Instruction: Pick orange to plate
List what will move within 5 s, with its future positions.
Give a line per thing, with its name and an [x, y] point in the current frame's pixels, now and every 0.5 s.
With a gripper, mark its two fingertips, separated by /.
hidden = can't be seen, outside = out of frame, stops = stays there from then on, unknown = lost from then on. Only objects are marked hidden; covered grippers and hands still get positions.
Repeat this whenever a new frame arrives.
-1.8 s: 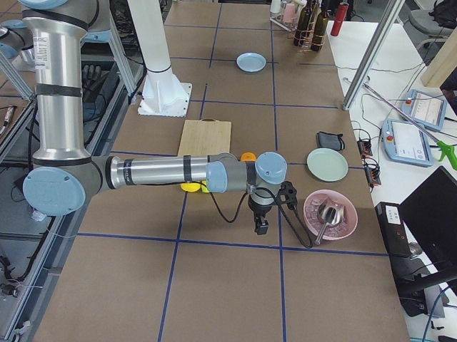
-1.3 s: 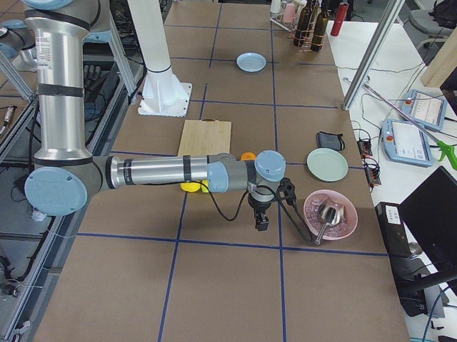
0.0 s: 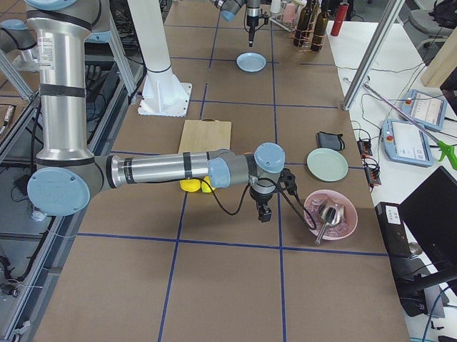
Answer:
light blue plate: [251, 62] [251, 62] [251, 62] [252, 63] [255, 70] [258, 77] [256, 86] [254, 96] [252, 103] stops
robot's left gripper: [251, 43]/[250, 47] [251, 49]/[250, 53] [250, 52]/[249, 57] [249, 55]/[249, 58] [251, 57]/[251, 57] [256, 68]/[256, 68] [253, 88]/[253, 88] [248, 93]/[249, 93] [248, 85]/[250, 88] stops
robot's right gripper: [253, 196]/[261, 218] [253, 197]/[261, 219] [253, 197]/[260, 219] [252, 197]/[260, 219] [252, 196]/[260, 218] [253, 196]/[261, 217] [253, 196]/[260, 218] [251, 195]/[259, 217] [250, 180]/[257, 200] [249, 152]/[251, 170] [250, 149]/[251, 165]

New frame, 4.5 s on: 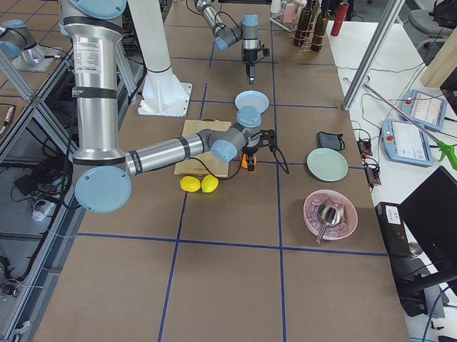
orange: [248, 160] [248, 160] [248, 160] [248, 160] [248, 160] [250, 151] [254, 129] [255, 114] [256, 101] stops
robot's left gripper: [249, 83]/[251, 85] [249, 83]/[251, 85] [249, 82]/[251, 85] [249, 82]/[251, 85] [249, 82]/[251, 85] [249, 82]/[251, 84] [250, 75]/[251, 76] [251, 62]/[253, 62] stops
robot's right gripper: [249, 151]/[250, 169] [251, 149]/[251, 166] [250, 150]/[251, 166] [248, 152]/[249, 167] [251, 153]/[252, 169] [251, 155]/[251, 168] [257, 129]/[256, 141] [261, 99]/[258, 109] [260, 96]/[257, 106] [257, 98]/[254, 108] [257, 100]/[255, 109]

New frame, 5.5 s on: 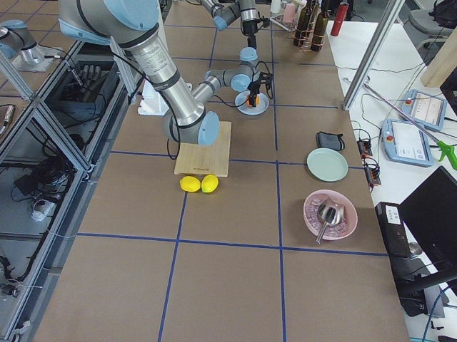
robot's left gripper: [253, 59]/[254, 59] [254, 57]/[255, 57] [256, 55]/[257, 55] [262, 41]/[260, 43] [271, 7]/[266, 11] outside outside outside stops
robot's right gripper: [257, 95]/[254, 107] [255, 92]/[251, 105] [261, 103]/[258, 118] [267, 138]/[267, 156] [272, 188]/[276, 209] [272, 204]/[275, 228] [268, 193]/[272, 217] [258, 189]/[263, 213] [256, 192]/[261, 216] [256, 194]/[260, 218] [252, 196]/[255, 220]

